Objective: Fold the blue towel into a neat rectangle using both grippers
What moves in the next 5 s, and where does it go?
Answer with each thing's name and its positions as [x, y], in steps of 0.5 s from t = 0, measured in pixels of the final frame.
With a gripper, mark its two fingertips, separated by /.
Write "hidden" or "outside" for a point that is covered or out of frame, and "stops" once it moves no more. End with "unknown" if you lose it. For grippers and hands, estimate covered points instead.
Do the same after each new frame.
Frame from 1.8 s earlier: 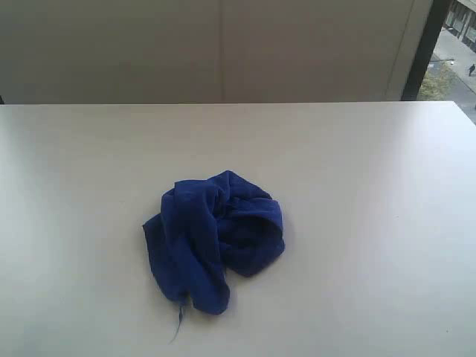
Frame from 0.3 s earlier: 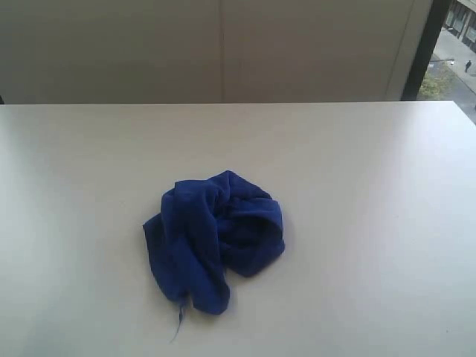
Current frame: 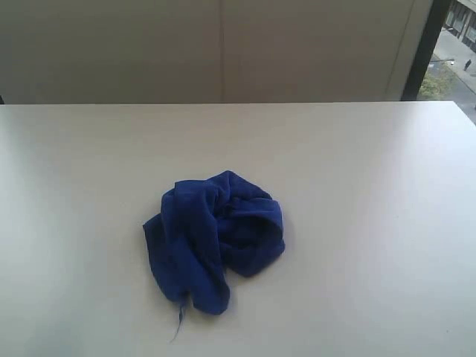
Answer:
robot's left gripper: outside outside outside [80, 198]/[82, 201] [142, 276]/[142, 280] [146, 257]/[140, 297] [169, 263]/[165, 302] [174, 268]/[168, 307] [171, 278]/[165, 316] [180, 274]/[173, 312] [176, 281]/[172, 305]
robot's right gripper: outside outside outside outside outside [313, 224]/[314, 224] [241, 248]/[263, 239] [221, 259]/[246, 256] [212, 281]/[237, 274] [208, 284]/[234, 269] [209, 300]/[234, 284]

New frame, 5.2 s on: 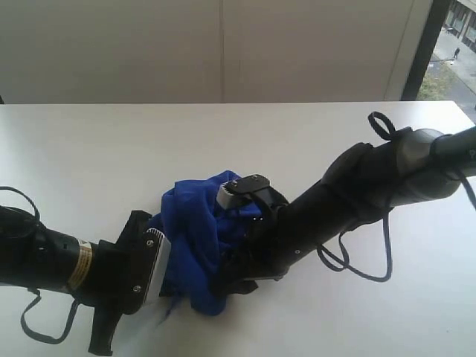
blue towel: [210, 236] [210, 236] [210, 235] [219, 219] [220, 199] [241, 174] [248, 142] [246, 152] [238, 145] [223, 195] [218, 207]
robot's left gripper: [173, 290]/[172, 296] [173, 291]/[172, 296] [173, 291]/[172, 296] [171, 251]/[170, 256] [94, 174]/[94, 179] [35, 113]/[37, 119] outside [23, 129]/[25, 134] [25, 66]/[27, 71] [33, 214]/[35, 218] [28, 222]/[34, 236]
robot's right gripper: [208, 296]/[233, 280] [204, 299]/[221, 287] [212, 293]/[212, 292] [257, 177]/[258, 177] [312, 102]/[313, 101] [389, 63]/[390, 63] [463, 52]/[464, 52] [461, 84]/[462, 84] [442, 100]/[443, 100] [402, 179]/[403, 179] [374, 205]/[410, 196]

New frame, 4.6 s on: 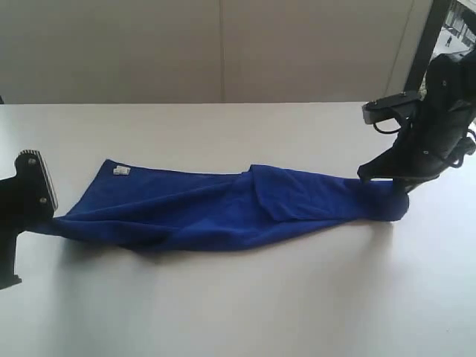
blue towel: [220, 205] [217, 207] [214, 209] [212, 210] [212, 210] [212, 210] [212, 210] [212, 210] [212, 210] [213, 210] [222, 204]
robot's left gripper: [33, 214]/[35, 219] [25, 216]/[38, 245] [15, 178]/[43, 230] [79, 152]/[99, 181] [78, 168]/[80, 169] [87, 111]/[89, 112] [1, 209]/[3, 211] [116, 211]/[117, 212] [119, 231]/[120, 233] [120, 234]/[121, 236] [120, 236]/[121, 237]
robot's right gripper: [398, 191]/[399, 191] [374, 202]/[412, 192] [377, 149]/[418, 136] [285, 181]/[311, 160] [258, 216]/[275, 191] [260, 225]/[277, 200] [259, 224]/[276, 199] [261, 224]/[274, 206] [264, 220]/[268, 214] [271, 186]/[272, 186] [313, 131]/[314, 130]

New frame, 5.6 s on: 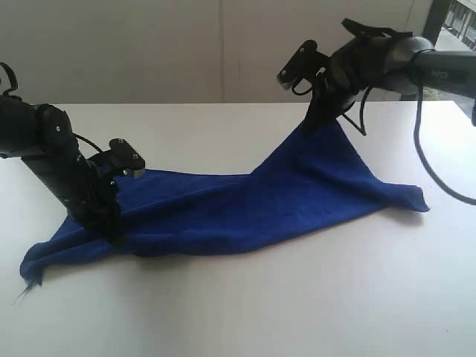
blue towel: [228, 199] [222, 208] [230, 219] [275, 244] [289, 253] [292, 254] [292, 254] [287, 253] [263, 245] [239, 240] [238, 239]
robot's left gripper: [120, 236]/[121, 237] [121, 233]/[123, 235] [123, 229]/[124, 231] [123, 228]/[125, 229] [124, 226]/[126, 227] [124, 194]/[126, 195] [135, 162]/[137, 164] [126, 171]/[127, 172] [92, 165]/[93, 166] [75, 167]/[77, 168] [75, 169]/[76, 170]
robot's right gripper: [323, 111]/[323, 111] [341, 148]/[342, 147] [411, 222]/[411, 221] outside [474, 356]/outside [418, 253]/[441, 236] [430, 268]/[430, 268] [439, 282]/[439, 281] [435, 279]/[435, 279] [405, 193]/[405, 193] [390, 203]/[390, 203]

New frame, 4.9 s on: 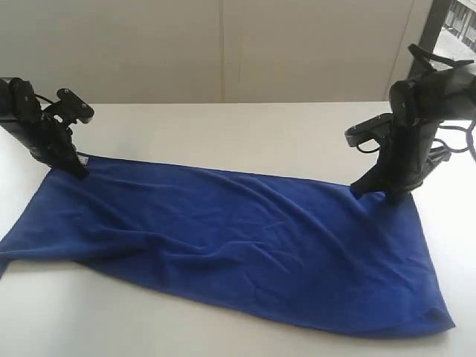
blue towel: [239, 240] [234, 233] [234, 225] [234, 220] stops
robot's left gripper: [75, 168]/[77, 169] [74, 170]/[76, 171] [74, 170]/[75, 171] [73, 172]/[75, 173] [58, 159]/[80, 176] [41, 132]/[69, 151] [58, 132]/[67, 137] [75, 166]/[77, 167] [78, 167]/[80, 168] [78, 166]/[80, 167] [78, 162]/[79, 162]
robot's right gripper: [390, 204]/[390, 204] [393, 190]/[393, 190] [397, 176]/[397, 176] [390, 164]/[390, 164] [380, 167]/[402, 155] [375, 113]/[402, 103] [390, 109]/[391, 109] [391, 157]/[391, 157] [391, 153]/[391, 153] [387, 163]/[387, 163] [387, 160]/[387, 160]

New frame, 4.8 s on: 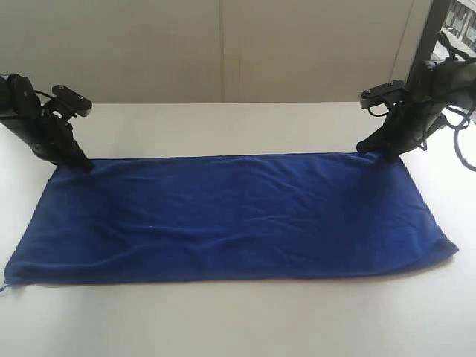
robot's left gripper: [78, 163]/[80, 164] [79, 161]/[80, 162] [78, 160]/[82, 162] [64, 150]/[85, 161] [54, 139]/[65, 143] [52, 180]/[54, 180] [62, 259]/[64, 260] [25, 265]/[28, 266] [23, 262]/[25, 263] [27, 259]/[30, 260] [30, 270]/[32, 271]
robot's right gripper: [385, 161]/[386, 161] [387, 160]/[387, 160] [386, 160]/[391, 158] [384, 147]/[402, 141] [392, 114]/[404, 111] [411, 155]/[412, 155] [410, 210]/[410, 210] [337, 172]/[337, 172] [209, 181]/[209, 181] [212, 198]/[212, 198] [212, 197]/[212, 197]

